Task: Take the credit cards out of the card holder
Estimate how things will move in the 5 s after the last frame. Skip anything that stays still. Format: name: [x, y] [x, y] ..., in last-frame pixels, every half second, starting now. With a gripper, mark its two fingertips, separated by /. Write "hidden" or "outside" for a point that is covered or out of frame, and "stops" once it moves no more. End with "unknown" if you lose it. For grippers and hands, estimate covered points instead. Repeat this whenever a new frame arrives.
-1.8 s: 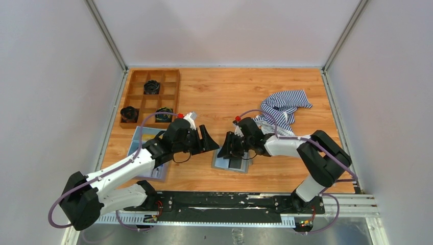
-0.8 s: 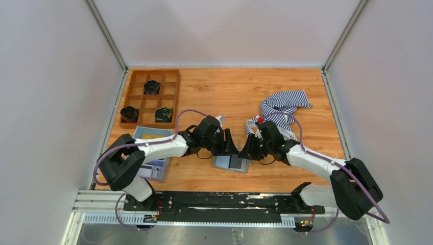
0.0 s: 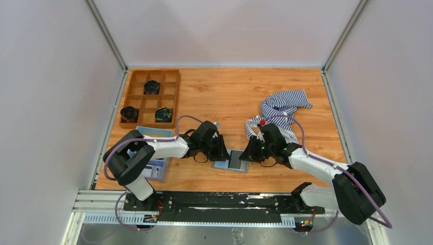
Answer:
black credit card: [236, 161] [236, 161] [235, 161] [234, 160] [233, 160] [232, 159] [229, 158] [219, 151] [187, 143] [160, 143] hidden
robot's left gripper: [226, 159]/[230, 158] [226, 159]/[231, 158] [227, 159]/[232, 158] [229, 158]/[233, 157] [227, 158]/[232, 156] [228, 159]/[232, 158] [229, 158]/[229, 158] [218, 154]/[218, 154] [182, 134]/[182, 134] [156, 147]/[156, 147] [151, 151]/[151, 151]

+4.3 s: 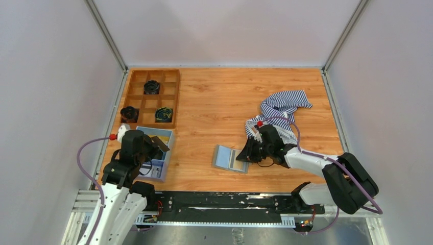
robot's left gripper: [158, 144]/[158, 144] [153, 150]/[153, 150] [148, 155]/[148, 155] [144, 153]/[147, 145] [165, 141]/[173, 136] [211, 149]/[218, 149] [221, 152]/[228, 151] [221, 159]/[227, 158] stops

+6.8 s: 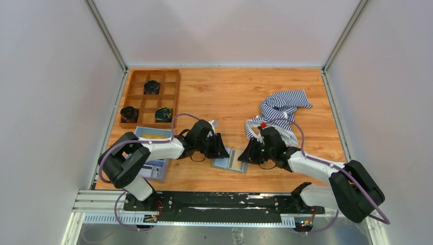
robot's left gripper: [225, 157]/[229, 156] [225, 157]/[229, 156] [225, 157]/[229, 156] [225, 157]/[229, 156] [226, 155]/[229, 155] [226, 149]/[230, 148] [224, 149]/[227, 148] [219, 151]/[223, 150] [216, 153]/[223, 150] stops
robot's right gripper: [238, 159]/[242, 160] [239, 159]/[242, 160] [239, 159]/[242, 161] [238, 159]/[241, 160] [237, 157]/[240, 159] [236, 157]/[239, 158] [233, 156]/[236, 156] [229, 153]/[233, 154] [224, 154]/[229, 155] stops

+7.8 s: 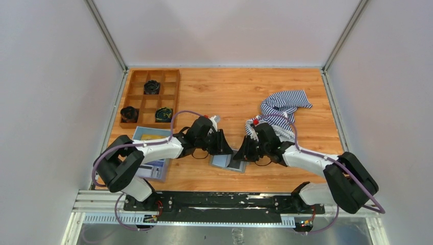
robot's left gripper: [230, 153]/[233, 152] [231, 154]/[234, 153] [223, 155]/[227, 154] [225, 157]/[229, 156] [225, 158]/[229, 158] [226, 158]/[230, 157] [226, 158]/[230, 157] [226, 158]/[230, 157] [230, 156]/[230, 156] [227, 156]/[227, 156] [224, 159]/[224, 159]

